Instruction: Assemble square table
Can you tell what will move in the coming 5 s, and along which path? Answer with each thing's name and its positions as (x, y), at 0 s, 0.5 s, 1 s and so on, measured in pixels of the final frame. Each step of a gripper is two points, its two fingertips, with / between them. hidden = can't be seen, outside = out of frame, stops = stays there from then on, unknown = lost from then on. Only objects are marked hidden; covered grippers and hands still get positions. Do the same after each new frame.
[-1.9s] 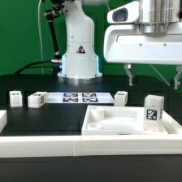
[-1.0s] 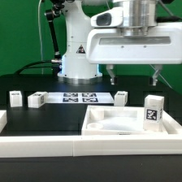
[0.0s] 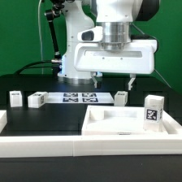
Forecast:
gripper: (102, 88)/(127, 89) (100, 90)/(124, 91) (103, 93)/(126, 95) (103, 94)/(127, 95) (109, 92)/(132, 94) (108, 91)/(131, 93) (106, 91)/(129, 93) (106, 96)/(129, 97) (107, 97)/(130, 98) (105, 96)/(128, 98) (109, 100)/(132, 102)

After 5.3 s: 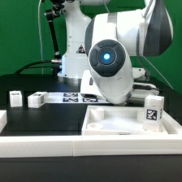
white table leg: (121, 98) (121, 98) (112, 90) (106, 86) (111, 82) (119, 78) (129, 87) (118, 90) (105, 92) (92, 96) (90, 99)
gripper: (112, 101)/(131, 102) (116, 101)/(126, 102) (109, 96)/(119, 96) (101, 91)/(112, 90) (99, 82)/(110, 81) (112, 74)/(125, 73) (121, 78)/(136, 77) (112, 80)/(128, 79) (93, 82)/(109, 81) (82, 82)/(98, 83) (87, 85)/(102, 86)

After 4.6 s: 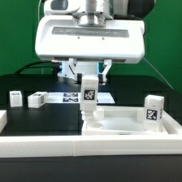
white table leg: (89, 97) (91, 99) (92, 101) (94, 101) (96, 103) (95, 104) (95, 107) (95, 109) stops
white square tabletop: (123, 121) (123, 121) (123, 121) (123, 121) (123, 121) (123, 121) (122, 121) (120, 121) stops
gripper: (81, 83)/(97, 84) (87, 85)/(102, 86) (84, 88)/(99, 88) (86, 88)/(101, 88) (89, 91)/(104, 90) (86, 91)/(102, 91) (87, 95)/(103, 96) (89, 97)/(104, 97) (82, 97)/(111, 98) (78, 97)/(113, 98) (75, 94)/(110, 95)

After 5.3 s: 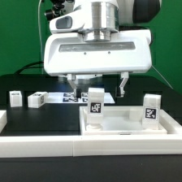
white table leg: (96, 109) (96, 109) (95, 109) (94, 109) (94, 109) (99, 110) (104, 110) stops
white square tabletop: (119, 121) (119, 121) (120, 121) (120, 121) (120, 121) (124, 121) (127, 121) stops
white table leg: (152, 112) (152, 112) (152, 112) (152, 112) (153, 112) (157, 112) (161, 112) stops
gripper: (81, 98)/(116, 97) (81, 99)/(115, 96) (78, 98)/(111, 95) (86, 98)/(102, 96) (86, 98)/(100, 97) (96, 98)/(104, 99) (104, 97)/(107, 100) (106, 97)/(107, 101) (98, 98)/(115, 101) (93, 99)/(119, 100) (89, 99)/(122, 99)

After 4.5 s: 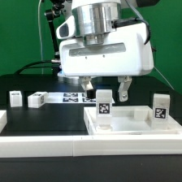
gripper: (93, 99)/(119, 100) (89, 99)/(122, 99) (90, 100)/(120, 99) (97, 100)/(112, 99) (98, 99)/(111, 100) (105, 98)/(111, 101) (110, 98)/(111, 101) (111, 99)/(110, 102) (104, 98)/(114, 104) (99, 98)/(120, 103) (93, 99)/(124, 101)

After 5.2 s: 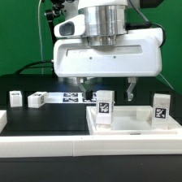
gripper: (92, 100)/(124, 100) (95, 100)/(117, 100) (98, 100)/(113, 100) (98, 100)/(110, 101) (101, 100)/(108, 103) (102, 100)/(104, 103) (103, 99)/(105, 104) (98, 100)/(112, 105) (93, 100)/(120, 103) (90, 102)/(123, 102) (88, 102)/(122, 101)

